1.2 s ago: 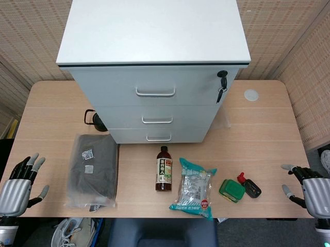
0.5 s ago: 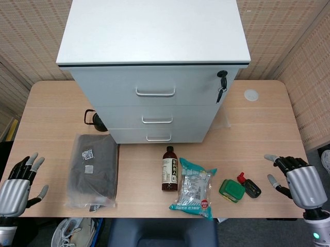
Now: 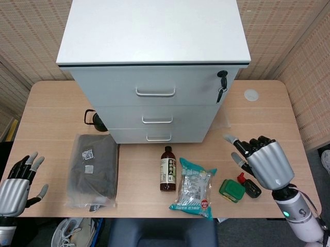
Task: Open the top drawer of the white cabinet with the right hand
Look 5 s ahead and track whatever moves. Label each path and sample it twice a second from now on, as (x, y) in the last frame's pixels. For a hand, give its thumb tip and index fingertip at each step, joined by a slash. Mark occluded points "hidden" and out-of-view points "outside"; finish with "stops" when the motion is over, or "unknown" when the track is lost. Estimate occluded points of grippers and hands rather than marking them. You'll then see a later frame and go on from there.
white top drawer with handle and keys: (155, 85) (155, 85) (155, 85) (155, 85) (155, 85) (154, 86) (155, 90) (155, 95) (156, 99) (156, 102) (155, 105)
right robot hand: (233, 154)/(225, 136) (197, 133)/(187, 116) (181, 119)/(171, 101) (174, 110)/(164, 92) (168, 104)/(160, 88) (166, 103)/(157, 88) (167, 110)/(158, 95) (172, 119)/(162, 104) (176, 127)/(166, 112) (178, 133)/(168, 119) (176, 142)/(166, 128)

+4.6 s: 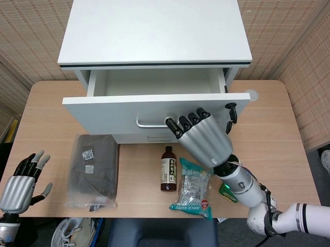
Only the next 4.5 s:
white top drawer with handle and keys: (156, 102) (155, 105) (153, 108) (152, 111) (153, 112) stops
right robot hand: (178, 135)/(168, 120) (176, 143)/(166, 130) (174, 152)/(163, 139) (173, 159)/(161, 145) (174, 163)/(152, 142) (177, 167)/(143, 139) (177, 169)/(142, 142) (177, 170)/(139, 147) (187, 179)/(148, 156) (214, 187)/(182, 160)

